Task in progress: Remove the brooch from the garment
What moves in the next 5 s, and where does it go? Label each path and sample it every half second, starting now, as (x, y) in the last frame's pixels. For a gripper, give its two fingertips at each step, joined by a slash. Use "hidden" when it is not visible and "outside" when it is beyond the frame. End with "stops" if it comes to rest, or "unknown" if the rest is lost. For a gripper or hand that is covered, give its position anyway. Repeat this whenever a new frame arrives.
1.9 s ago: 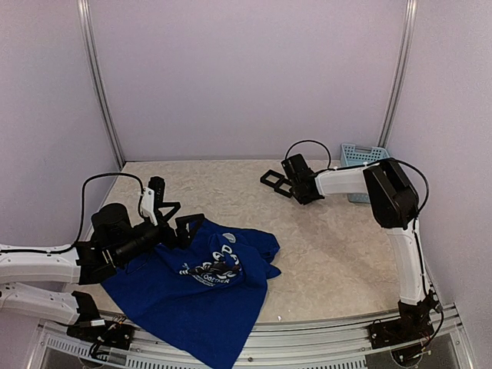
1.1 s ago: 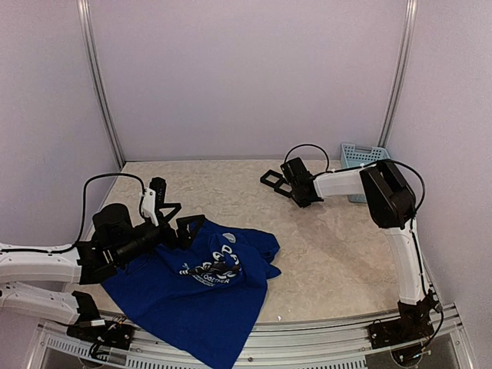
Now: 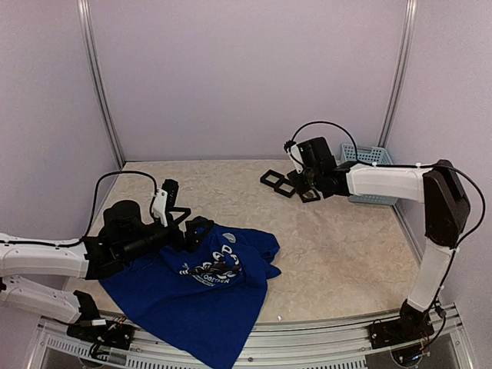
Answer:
blue printed T-shirt: (198, 285) (198, 285) (198, 285) (197, 286) (195, 287) (195, 289) (195, 291) (195, 292) (194, 293) (194, 293) (198, 296)
robot's left gripper: (189, 211)/(212, 222) (194, 213)/(215, 224) (213, 240)/(235, 254) (222, 250)/(228, 254) (221, 252)/(221, 253) (216, 247)/(216, 248) (213, 243)/(214, 244) (183, 214)/(204, 225) (188, 226)/(212, 236) (207, 237)/(220, 245) (209, 270)/(210, 270)
robot's right gripper: (293, 179)/(306, 170) (278, 219)/(292, 209) (272, 239)/(284, 229) (263, 251)/(270, 245) (271, 240)/(271, 240) (265, 241)/(270, 226) (248, 269)/(248, 258) (230, 293)/(230, 293) (231, 282)/(235, 266) (231, 263)/(241, 246) (235, 257)/(245, 238)

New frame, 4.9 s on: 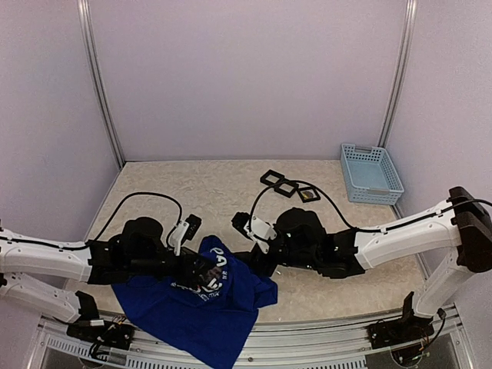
robot's left gripper: (212, 263)/(212, 263) (185, 300)/(186, 300) (169, 287)/(186, 288) (164, 269)/(184, 265) (179, 276)/(195, 273) (195, 274)/(195, 274) (229, 253)/(229, 253) (230, 260)/(230, 260) (232, 263)/(233, 263) stops
robot's right gripper: (235, 255)/(246, 237) (230, 270)/(237, 253) (225, 281)/(231, 263) (226, 275)/(233, 258) (228, 269)/(236, 252) (233, 267)/(241, 250) (237, 263)/(245, 245) (239, 258)/(245, 246) (240, 257)/(245, 248) (241, 259)/(244, 253) (240, 258)/(243, 253)

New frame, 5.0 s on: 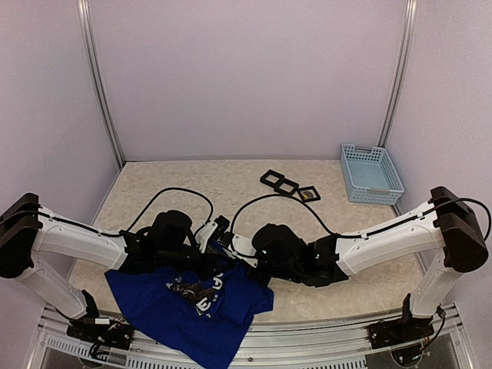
round white-backed brooch: hidden hidden hidden (246, 249) (240, 255) (236, 260) (235, 265) (232, 257) (233, 261) (235, 267) (235, 268)
robot's left gripper: (233, 264)/(233, 264) (233, 264)/(234, 265) (229, 257)/(234, 261) (214, 242)/(230, 260) (222, 249)/(231, 264) (227, 258)/(230, 265) (229, 269)/(229, 270) (228, 264)/(228, 265) (223, 259)/(223, 260) (227, 270)/(228, 271) (229, 273)/(229, 274)
robot's right gripper: (240, 258)/(243, 253) (242, 258)/(243, 256) (247, 255)/(248, 255) (252, 251)/(253, 250) (246, 258)/(246, 257) (241, 263)/(241, 262) (238, 268)/(239, 267) (240, 273)/(242, 255) (242, 273)/(245, 249) (240, 276)/(241, 261) (237, 274)/(237, 267)

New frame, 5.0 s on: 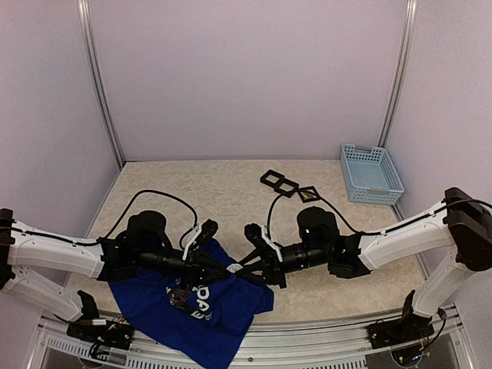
robot's left gripper: (229, 273)/(229, 274) (229, 273)/(229, 273) (228, 271)/(228, 272) (228, 270)/(228, 271) (229, 273)/(229, 273) (231, 275)/(231, 275) (231, 273)/(232, 274) (231, 271)/(231, 272) (230, 271)/(230, 272) (226, 257)/(235, 281) (230, 261)/(237, 272)
robot's right gripper: (237, 274)/(237, 267) (236, 271)/(236, 270) (236, 268)/(236, 267) (236, 266)/(236, 265) (236, 269)/(237, 267) (237, 271)/(239, 261) (244, 265)/(248, 244) (241, 268)/(244, 257) (239, 265)/(239, 264) stops

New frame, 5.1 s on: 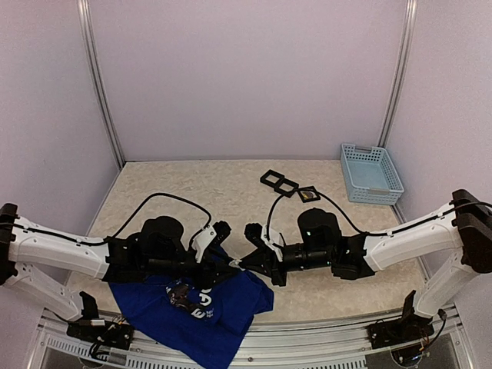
round white-backed brooch: (237, 264) (239, 262) (242, 259) (244, 258) (245, 253) (244, 259) (241, 267) (237, 273) stops
robot's left gripper: (230, 262)/(237, 272) (229, 260)/(235, 269) (232, 265)/(233, 266) (230, 264)/(231, 264) (226, 255)/(227, 256) (213, 245)/(226, 263) (221, 257)/(225, 276) (225, 266)/(228, 277) (229, 272)/(230, 277) stops
robot's right gripper: (240, 264)/(241, 263) (242, 260)/(242, 259) (245, 258)/(245, 257) (248, 258)/(249, 257) (252, 248)/(252, 247) (246, 258)/(246, 257) (245, 265)/(245, 264) (241, 270)/(241, 270) (241, 272)/(241, 271) (240, 272)/(240, 271) (240, 277)/(239, 265)

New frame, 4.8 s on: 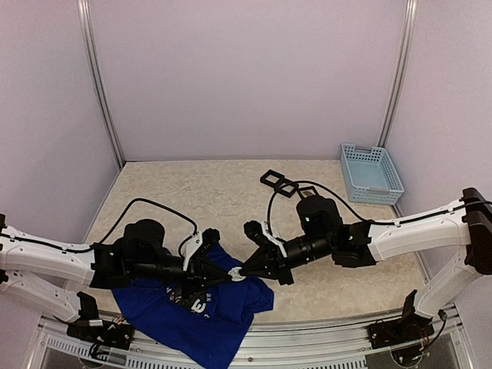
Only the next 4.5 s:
round white-backed brooch: (237, 274) (235, 268) (233, 264) (234, 266) (235, 268) stops
robot's left gripper: (230, 277)/(231, 277) (224, 261)/(224, 262) (226, 267)/(226, 268) (227, 269)/(227, 269) stops
robot's right gripper: (240, 273)/(240, 271) (244, 274)/(244, 256) (240, 279)/(241, 259) (237, 278)/(238, 266) (236, 276)/(237, 268) stops

